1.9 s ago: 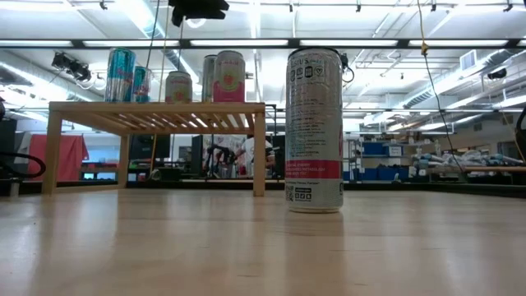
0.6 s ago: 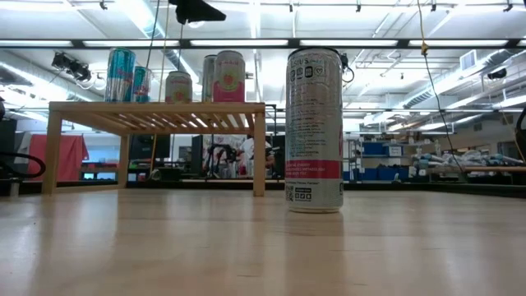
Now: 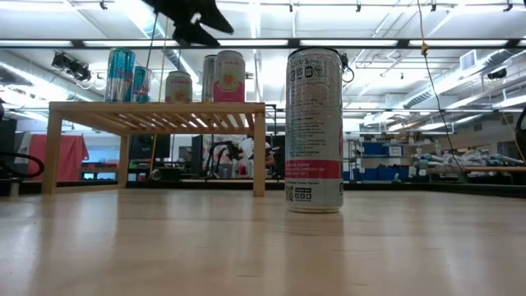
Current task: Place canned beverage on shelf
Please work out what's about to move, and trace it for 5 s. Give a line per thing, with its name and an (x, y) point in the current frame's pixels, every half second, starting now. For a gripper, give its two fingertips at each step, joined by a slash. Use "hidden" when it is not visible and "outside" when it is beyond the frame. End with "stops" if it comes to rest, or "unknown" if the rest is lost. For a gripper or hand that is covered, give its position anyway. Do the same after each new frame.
pink and green beverage can: (229, 77) (229, 77) (228, 77) (228, 77) (207, 76) (187, 74) (167, 72) (168, 77) stops
robot's left gripper: (220, 42)/(232, 27) (228, 59)/(241, 47) (229, 71)/(242, 61) (230, 73)/(241, 65) (219, 61)/(228, 53) (188, 51)/(198, 45) (172, 61)/(183, 57) (174, 71)/(185, 67) stops

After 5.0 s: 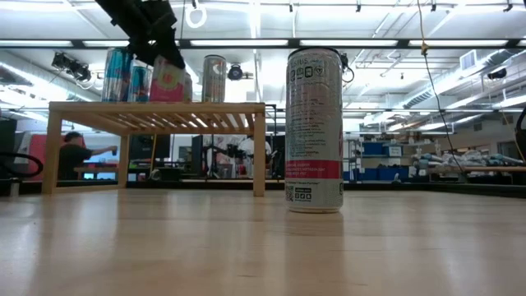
robot's left gripper: (172, 73)/(184, 67) (169, 74)/(182, 69) (175, 70)/(187, 64) (174, 71)/(186, 65) (174, 71)/(186, 65) (173, 71)/(185, 65) (173, 70)/(184, 64) (172, 70)/(183, 65) (171, 68)/(185, 62) (171, 64)/(185, 58) (180, 33)/(191, 19)

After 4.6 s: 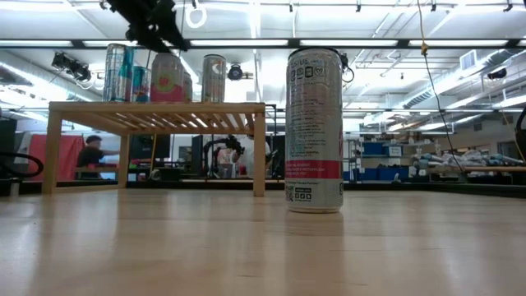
robot's left gripper: (172, 58)/(187, 52) (183, 30)/(192, 12) (175, 25)/(182, 4) (163, 1)/outside (164, 0)/outside (157, 10)/outside stops
robot's right gripper: outside outside outside outside outside outside outside/(356, 0) (355, 40)/(392, 49) (340, 35)/(382, 52) (304, 86)/(350, 95) (280, 98)/(326, 104)

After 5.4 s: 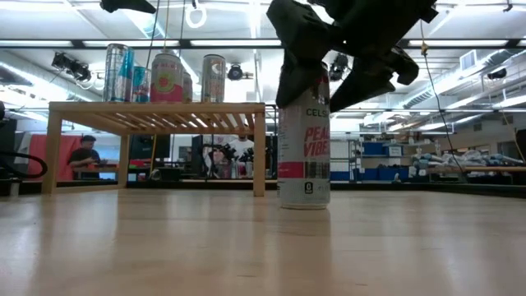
white Celsius can with pink stripe: (304, 134) (299, 133) (295, 133) (293, 132) (293, 132) (292, 130) (288, 121) (266, 69) (264, 52) (266, 46) (257, 64)
robot's right gripper: (281, 106)/(328, 112) (293, 90)/(339, 101) (270, 93)/(318, 106) (263, 90)/(315, 112) (263, 91)/(312, 108) (264, 104)/(307, 115) (269, 105)/(299, 111) (250, 43)/(273, 54) (252, 28)/(269, 38) (260, 22)/(275, 31) (246, 47)/(260, 54)

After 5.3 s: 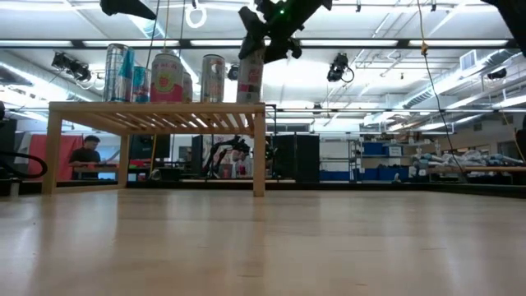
robot's right gripper: (241, 56)/(255, 63) (241, 61)/(256, 69) (240, 65)/(255, 72) (239, 64)/(255, 74) (235, 57)/(253, 68) (235, 46)/(252, 57) (251, 14)/(260, 29) (260, 34)/(263, 46) (260, 49)/(262, 59) (256, 50)/(260, 60) (251, 49)/(257, 58)

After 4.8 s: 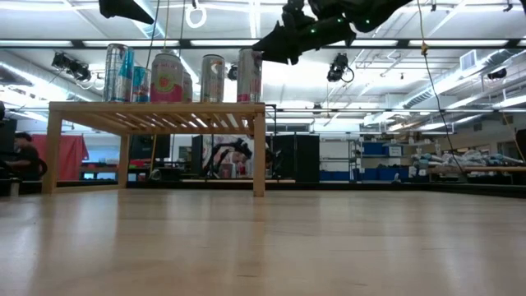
robot's right gripper: (252, 47)/(257, 57) (246, 54)/(254, 63) (245, 57)/(252, 64) (242, 55)/(253, 61) (239, 58)/(253, 65) (241, 61)/(255, 66) (241, 60)/(257, 67) (238, 58)/(254, 66) (240, 60)/(256, 67) (239, 59)/(255, 67) (236, 57)/(255, 66)

